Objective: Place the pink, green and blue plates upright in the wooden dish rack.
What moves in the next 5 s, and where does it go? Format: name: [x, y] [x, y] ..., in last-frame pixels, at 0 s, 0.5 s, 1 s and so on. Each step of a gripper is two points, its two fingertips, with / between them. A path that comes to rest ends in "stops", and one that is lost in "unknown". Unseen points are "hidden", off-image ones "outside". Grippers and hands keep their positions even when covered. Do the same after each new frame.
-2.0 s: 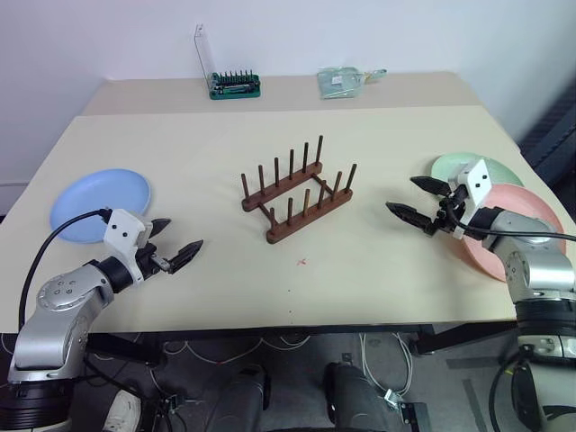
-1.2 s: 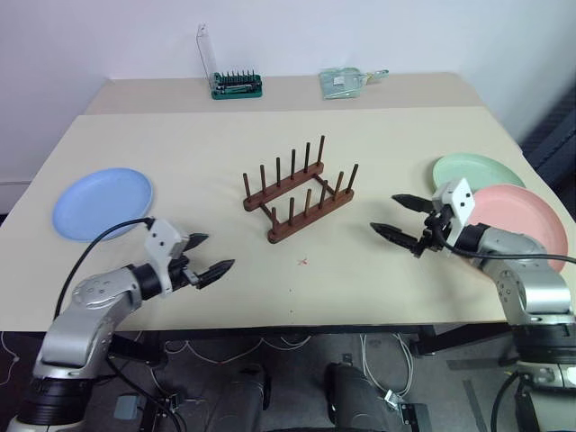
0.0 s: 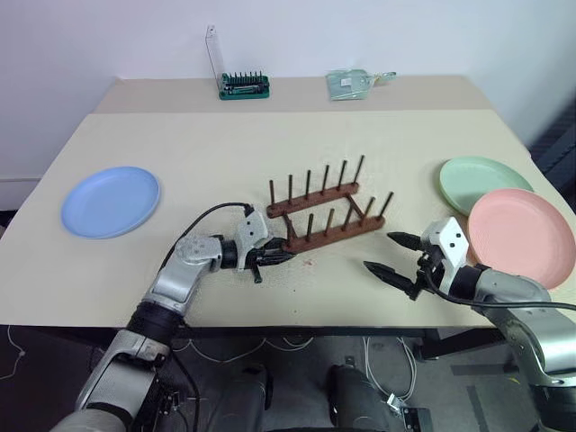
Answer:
wooden dish rack: [328, 211] [337, 215] [340, 217] [337, 209] [334, 193] [340, 191] stops
pink plate: [522, 239] [517, 236] [515, 235] [510, 232] [510, 232] [517, 235] [518, 236] [525, 243] [481, 129] [397, 104] [395, 128]
green plate: [487, 189] [481, 186] [479, 185] [475, 185] [475, 185] [482, 187] [483, 187] [487, 186] [475, 186] [483, 190] [480, 189]
blue plate: [111, 203] [105, 204] [103, 205] [100, 208] [100, 208] [106, 205] [107, 204] [110, 203] [102, 207] stops
left gripper: [291, 242]/[296, 254] [287, 234]/[294, 260] [295, 261]/[299, 272] [303, 259]/[305, 263] [299, 228]/[301, 231] [330, 248]/[332, 251] [346, 258]/[348, 262] [345, 258]/[347, 262] [342, 252]/[343, 256] [328, 245]/[330, 248] [326, 245]/[328, 248]
right gripper: [364, 262]/[386, 234] [370, 267]/[394, 241] [383, 265]/[391, 256] [383, 252]/[385, 248] [377, 226]/[379, 223] [430, 239]/[457, 221] [466, 260]/[486, 245] [485, 266]/[491, 260] [455, 163]/[468, 158] [395, 111]/[399, 108] [412, 110]/[415, 107]

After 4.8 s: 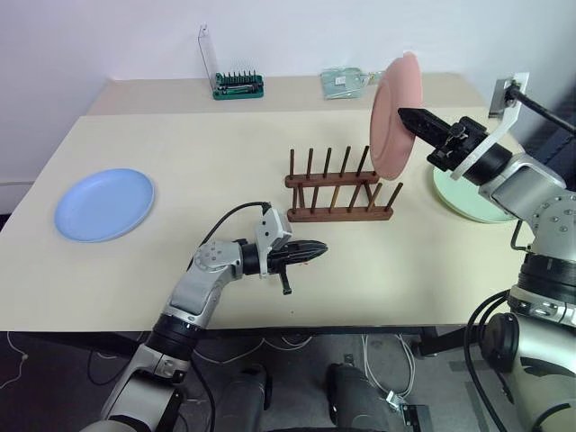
pink plate: [396, 116] [393, 145] [388, 156] stops
green plate: [481, 189] [480, 188] [474, 185] [479, 182] [457, 157] [375, 100] [345, 103] [345, 137] [345, 154] stops
left gripper: [327, 245]/[328, 248] [326, 244]/[328, 248] [328, 244]/[330, 248] [329, 244]/[331, 248] [329, 244]/[330, 247] [329, 244]/[331, 247] [314, 234]/[316, 237] [295, 226]/[297, 229] [290, 225]/[292, 229] [290, 223]/[292, 226] [130, 224]/[131, 236]
right gripper: [398, 112]/[401, 109] [433, 107]/[435, 103] [446, 171]/[461, 162] [458, 209]/[471, 201] [441, 177]/[445, 173] [373, 112]/[377, 109] [346, 101]/[350, 98] [343, 110]/[347, 107] [343, 109]/[359, 102] [353, 99]/[380, 81] [284, 151]/[299, 119]

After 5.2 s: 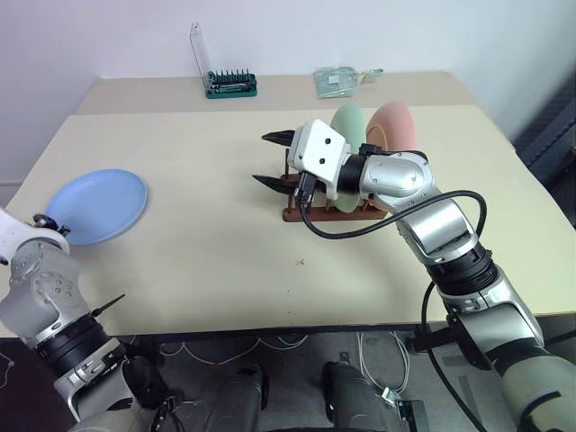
wooden dish rack: [334, 189] [330, 189] [327, 189] [327, 189] [328, 189] [324, 189] [322, 189] [321, 188] [320, 188] [323, 189] [327, 189]
pink plate: [390, 156] [386, 155] [381, 154] [382, 155] [383, 155] [379, 153] [376, 152] [374, 152] [373, 152] [377, 153] [381, 154]
green plate: [347, 157] [343, 157] [339, 156] [340, 156] [340, 156] [336, 155] [333, 155] [330, 155] [329, 155] [333, 155] [337, 156]
blue plate: [95, 207] [103, 199] [180, 104] [243, 72] [253, 69] [261, 56] [249, 70] [279, 114] [285, 139] [289, 157] [293, 158]
left gripper: [56, 225]/[56, 241] [67, 234]/[68, 241] [128, 123]/[129, 128] [181, 83]/[184, 88] [190, 74]/[193, 80] [64, 81]/[63, 90] [165, 183]/[186, 192] [228, 207]/[248, 222] [241, 213]/[260, 229] stops
right gripper: [252, 175]/[261, 137] [261, 181]/[271, 144] [257, 176]/[268, 123] [256, 165]/[259, 113] [255, 140]/[253, 127] [253, 119]/[252, 112] [242, 76]/[245, 72] [269, 95]/[273, 92] [272, 97]/[277, 93] [289, 77]/[311, 61] [311, 58]/[353, 30]

